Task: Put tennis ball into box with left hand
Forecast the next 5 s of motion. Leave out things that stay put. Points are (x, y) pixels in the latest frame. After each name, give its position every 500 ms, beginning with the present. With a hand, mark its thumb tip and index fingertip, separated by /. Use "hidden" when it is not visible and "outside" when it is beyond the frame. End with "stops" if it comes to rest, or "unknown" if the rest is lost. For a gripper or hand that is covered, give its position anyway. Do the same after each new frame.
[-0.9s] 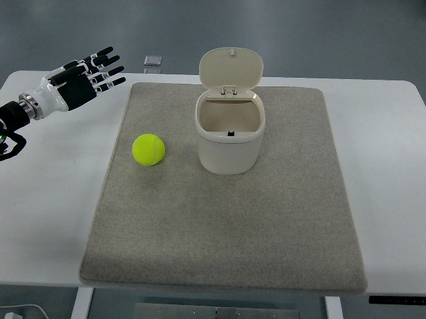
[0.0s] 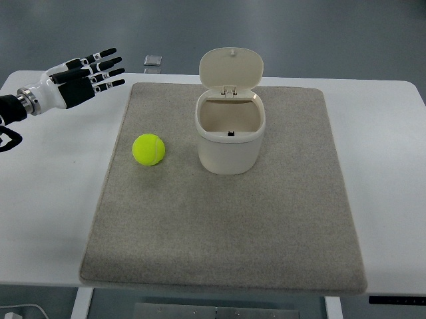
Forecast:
yellow tennis ball: (148, 150) (148, 150) (148, 150) (148, 150) (148, 150) (148, 150) (147, 145) (137, 112) (144, 88) (175, 92) (203, 99)
black and white robot hand: (113, 63)/(116, 50) (124, 93)/(134, 65) (135, 123)/(152, 80) (139, 150)/(165, 101) (138, 167)/(168, 126) (144, 170)/(169, 141) (147, 164)/(166, 141) (137, 134)/(160, 108) (140, 111)/(170, 88) (168, 111)/(200, 93) (194, 116)/(228, 102)

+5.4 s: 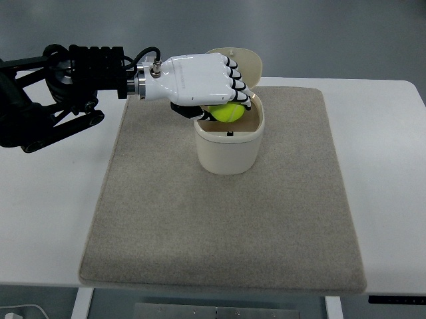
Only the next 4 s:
yellow tennis ball: (227, 105) (234, 119) (240, 131) stops
black and white robot hand: (215, 120)/(250, 109) (198, 121)/(245, 94) (175, 118)/(225, 72) (137, 100)/(158, 30) (117, 71)/(128, 17) (102, 56)/(107, 18) (99, 58)/(101, 35) (102, 58)/(103, 35) (103, 58)/(104, 35)

